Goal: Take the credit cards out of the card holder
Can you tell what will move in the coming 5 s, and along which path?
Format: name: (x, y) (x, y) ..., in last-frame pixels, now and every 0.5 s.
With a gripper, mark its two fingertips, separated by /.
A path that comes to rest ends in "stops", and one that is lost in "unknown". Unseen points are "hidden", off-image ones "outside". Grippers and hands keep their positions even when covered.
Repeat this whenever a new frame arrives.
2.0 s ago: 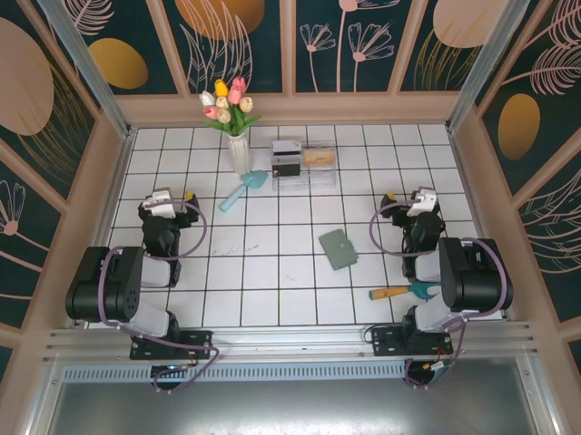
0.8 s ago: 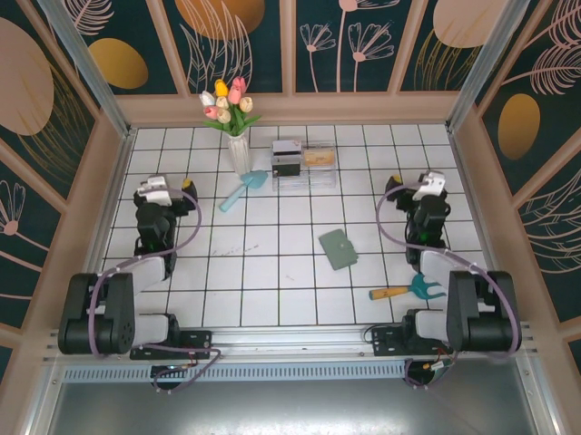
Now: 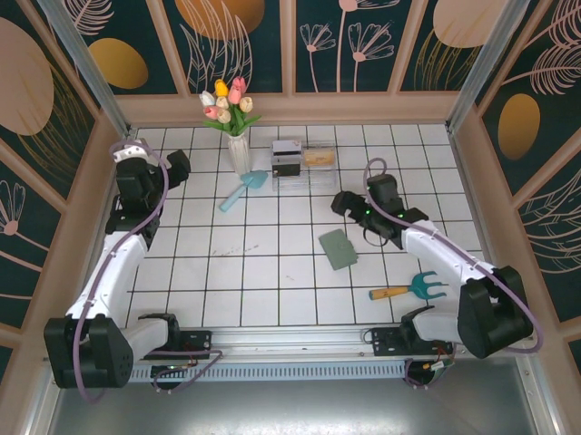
green card holder: (339, 249) (339, 249) (326, 249) (314, 249) (304, 249) (303, 248) (302, 248) (302, 248) (301, 248) (300, 244) (299, 239)
robot's left gripper: (146, 166)/(176, 152) (153, 165)/(183, 153) (153, 167)/(183, 155) (157, 171)/(187, 159) (163, 173)/(190, 159) (208, 190)/(228, 179) (276, 234)/(288, 227) (284, 249)/(291, 245) (288, 248)/(293, 245) (291, 244)/(292, 243) (290, 236)/(290, 236)
robot's right gripper: (336, 201)/(362, 212) (326, 233)/(352, 241) (301, 235)/(323, 241) (309, 241)/(333, 246) (285, 246)/(306, 252) (295, 238)/(315, 244) (304, 236)/(319, 241) (300, 241)/(312, 245) (299, 241)/(309, 245) (301, 239)/(311, 242) (296, 233)/(305, 235)

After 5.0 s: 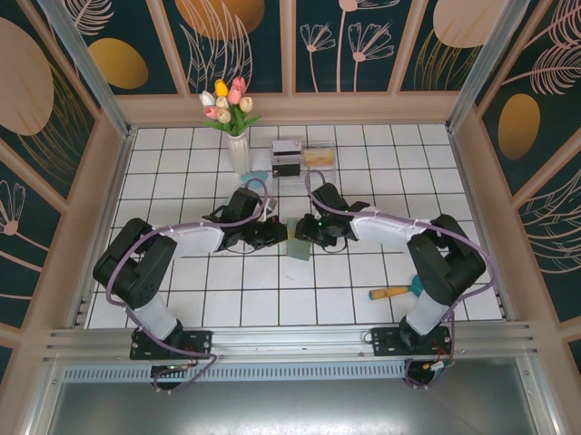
green card holder: (299, 239) (295, 238) (293, 237) (293, 237) (293, 236) (293, 234) (292, 231) (287, 233) (280, 238) (287, 235) (290, 236)
robot's left gripper: (290, 236)/(290, 236) (286, 235)/(286, 235) (284, 233)/(285, 233) (284, 234)/(284, 234) (284, 233)/(285, 233) (282, 236)/(286, 235) (247, 215)/(271, 206) (242, 215)/(265, 204) (257, 216)/(272, 205) (264, 231)/(273, 223) (284, 233)/(292, 227)
robot's right gripper: (295, 233)/(305, 235) (309, 236)/(316, 238) (307, 231)/(319, 234) (300, 231)/(310, 234) (305, 232)/(312, 233) (306, 230)/(309, 231) (305, 218)/(307, 219) (290, 210)/(292, 210) (292, 209)/(294, 210) (318, 226)/(320, 227) (321, 234)/(323, 235)

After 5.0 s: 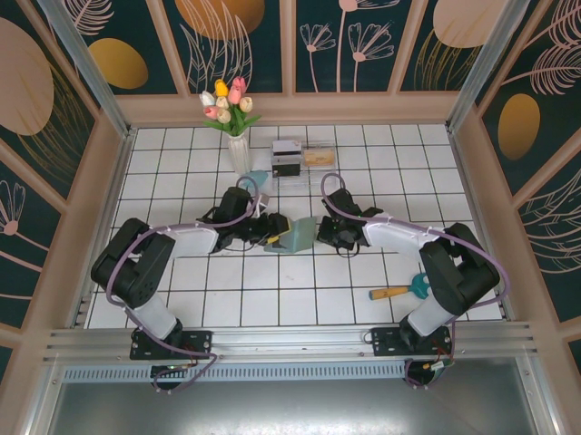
robot's left gripper: (284, 233)/(292, 227) (303, 232)/(310, 228) (302, 236)/(303, 236) (300, 237)/(300, 237) (281, 219)/(282, 219) (277, 232)/(277, 232) (277, 233)/(277, 233) (277, 233)/(277, 233) (276, 233)/(278, 233) (275, 233)/(280, 232) (271, 235)/(273, 234)
robot's right gripper: (321, 234)/(323, 235) (329, 220)/(338, 224) (320, 207)/(328, 211) (306, 224)/(310, 225) (308, 232)/(311, 233) (297, 225)/(301, 227) (290, 231)/(295, 233) stops

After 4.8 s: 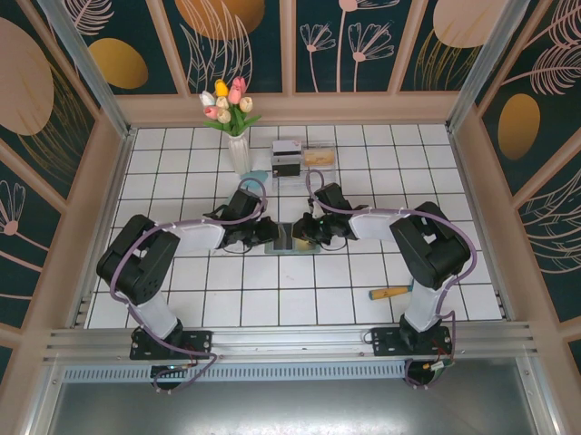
black credit card: (283, 237) (283, 237) (283, 237) (284, 237) (287, 237) (288, 237) (289, 237) (289, 237) (298, 232) (304, 215) (299, 183)
robot's left gripper: (274, 234)/(278, 233) (271, 240)/(272, 240) (271, 240)/(272, 240) (271, 240)/(272, 240) (271, 239)/(272, 239) (274, 231)/(275, 230) (282, 235)/(282, 235) (281, 235)/(281, 235) (280, 235)/(280, 235) (280, 208)/(289, 206) (265, 176)/(283, 169)
robot's right gripper: (290, 233)/(294, 234) (288, 233)/(292, 235) (288, 234)/(291, 235) (289, 235)/(290, 235) (293, 235)/(294, 235) (294, 235)/(296, 235) (294, 234)/(296, 235) (293, 234)/(295, 235) (303, 230)/(304, 231) (315, 212)/(316, 212) (308, 179)/(308, 179)

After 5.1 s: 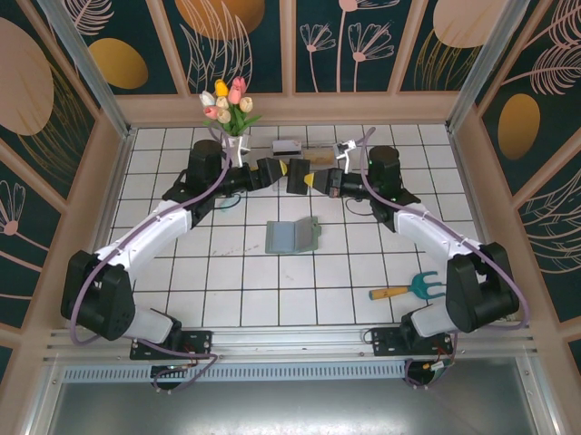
black credit card: (298, 177) (296, 167) (293, 158) (290, 152) (286, 146) (284, 144) (287, 154) (288, 163) (287, 165) stops
robot's left gripper: (269, 172)/(285, 166) (290, 162)/(293, 160) (291, 146)/(291, 146) (283, 139)/(283, 138) (277, 150)/(283, 141) (227, 172)/(243, 156) (221, 188)/(238, 173) (223, 192)/(240, 177) (225, 195)/(242, 179) stops
robot's right gripper: (306, 176)/(306, 176) (301, 171)/(301, 171) (290, 163)/(291, 164) (299, 154)/(299, 155) (300, 150)/(300, 150) (293, 149)/(294, 148) (294, 155)/(294, 155) (298, 161)/(298, 160) (297, 164)/(297, 163) stops

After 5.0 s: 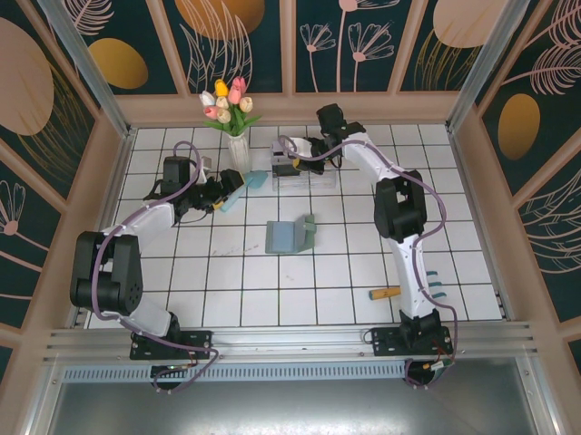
robot's left gripper: (227, 196)/(244, 181) (227, 196)/(244, 181) (222, 195)/(240, 181) (224, 212)/(242, 198) (230, 218)/(249, 205) (252, 223)/(267, 214) (275, 230)/(283, 226) (273, 235)/(280, 232) (277, 235)/(283, 233) (288, 229)/(292, 226) (296, 225)/(299, 223)
robot's right gripper: (293, 163)/(293, 162) (291, 160)/(291, 155) (290, 158)/(291, 152) (268, 166)/(277, 159) (277, 215)/(290, 215) (285, 230)/(297, 231) (291, 234)/(301, 236) (293, 237)/(303, 239) (294, 237)/(303, 239) (298, 234)/(306, 237) (303, 229)/(310, 235)

